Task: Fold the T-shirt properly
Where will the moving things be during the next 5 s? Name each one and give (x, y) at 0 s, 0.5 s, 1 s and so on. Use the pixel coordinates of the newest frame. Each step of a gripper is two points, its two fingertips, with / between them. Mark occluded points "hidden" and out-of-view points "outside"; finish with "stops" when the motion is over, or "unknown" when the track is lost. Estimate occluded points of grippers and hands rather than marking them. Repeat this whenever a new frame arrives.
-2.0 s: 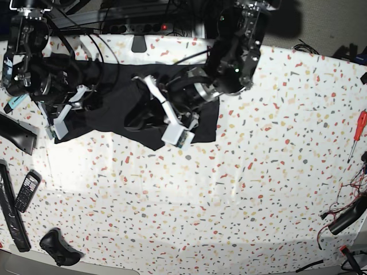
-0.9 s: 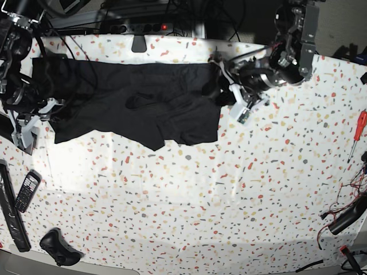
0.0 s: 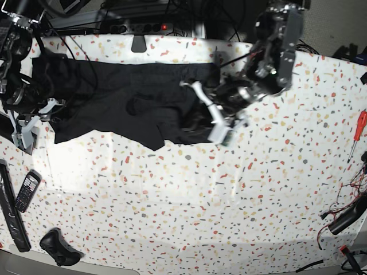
black T-shirt with colorful print: (127, 101) (127, 101) (127, 102) (127, 103) (127, 101) (130, 96) stops
robot's left gripper: (179, 126)/(178, 125) (119, 132)/(118, 132) (126, 161)/(120, 155) (118, 158)/(107, 146) (169, 103)/(161, 93) (107, 95)/(99, 84) (163, 132)/(154, 124) (214, 111)/(204, 105) (221, 99)/(212, 92) (221, 104)/(212, 96) (222, 104)/(213, 96)
robot's right gripper: (59, 121)/(49, 123) (60, 121)/(50, 124) (65, 123)/(56, 125) (65, 123)/(56, 125) (65, 123)/(55, 125) (65, 123)/(55, 125) (81, 117)/(72, 119) (90, 82)/(82, 87) (105, 81)/(96, 86) (106, 82)/(98, 87) (135, 68)/(127, 74)

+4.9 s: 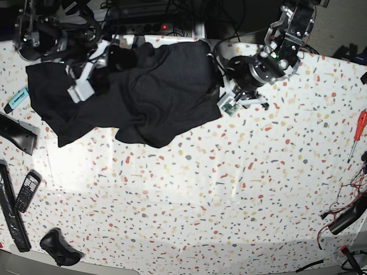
robot's right gripper: (130, 66)/(122, 73) (136, 72)/(131, 76) (115, 91)/(115, 91) (116, 78)/(107, 83) (122, 72)/(114, 77) (128, 70)/(128, 70) (92, 102)/(92, 102) (114, 80)/(106, 84) (135, 70)/(134, 71) (99, 97)/(99, 97) (76, 108)/(76, 108)

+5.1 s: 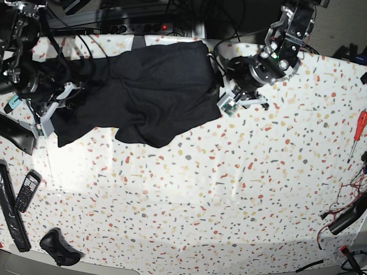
black T-shirt with colorful print: (131, 94) (131, 94) (131, 94) (133, 94) (135, 95) (126, 102) (139, 101) (152, 98) (168, 92) stops
robot's left gripper: (223, 102)/(214, 94) (222, 110)/(213, 102) (221, 117)/(211, 109) (223, 117)/(214, 109) (223, 117)/(214, 109) (241, 120)/(231, 111) (239, 107)/(229, 99) (239, 106)/(229, 98) (239, 106)/(229, 98) (240, 106)/(231, 98) (185, 116)/(175, 107)
robot's right gripper: (75, 108)/(70, 110) (31, 109)/(23, 111) (32, 113)/(26, 113) (55, 104)/(49, 104) (67, 101)/(66, 101) (34, 128)/(33, 127) (81, 144)/(80, 145) (133, 122)/(132, 123) (195, 87)/(195, 88) (213, 83)/(209, 93) (120, 147)/(112, 153)

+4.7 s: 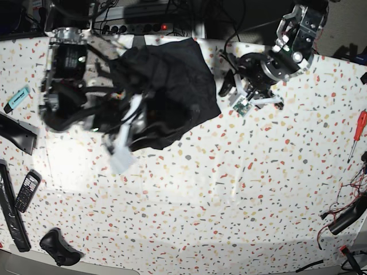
black T-shirt with colorful print: (168, 92) (170, 92) (172, 91) (173, 92) (167, 98) (161, 105) (161, 115) (169, 130) (172, 130) stops
robot's left gripper: (232, 106)/(222, 98) (164, 105)/(154, 95) (200, 77)/(191, 67) (238, 73)/(231, 62) (198, 86)/(196, 84) (206, 65)/(205, 64) (204, 128)/(202, 127) (207, 157)/(205, 156) (218, 112)/(218, 112) (255, 44)/(255, 44) outside
robot's right gripper: (178, 125)/(172, 133) (115, 145)/(108, 150) (115, 144)/(108, 148) (115, 144)/(108, 148) (137, 146)/(137, 146) (130, 134)/(130, 134) (122, 121)/(122, 121) (134, 114)/(134, 114) (69, 114)/(69, 114) (44, 28)/(43, 28) outside

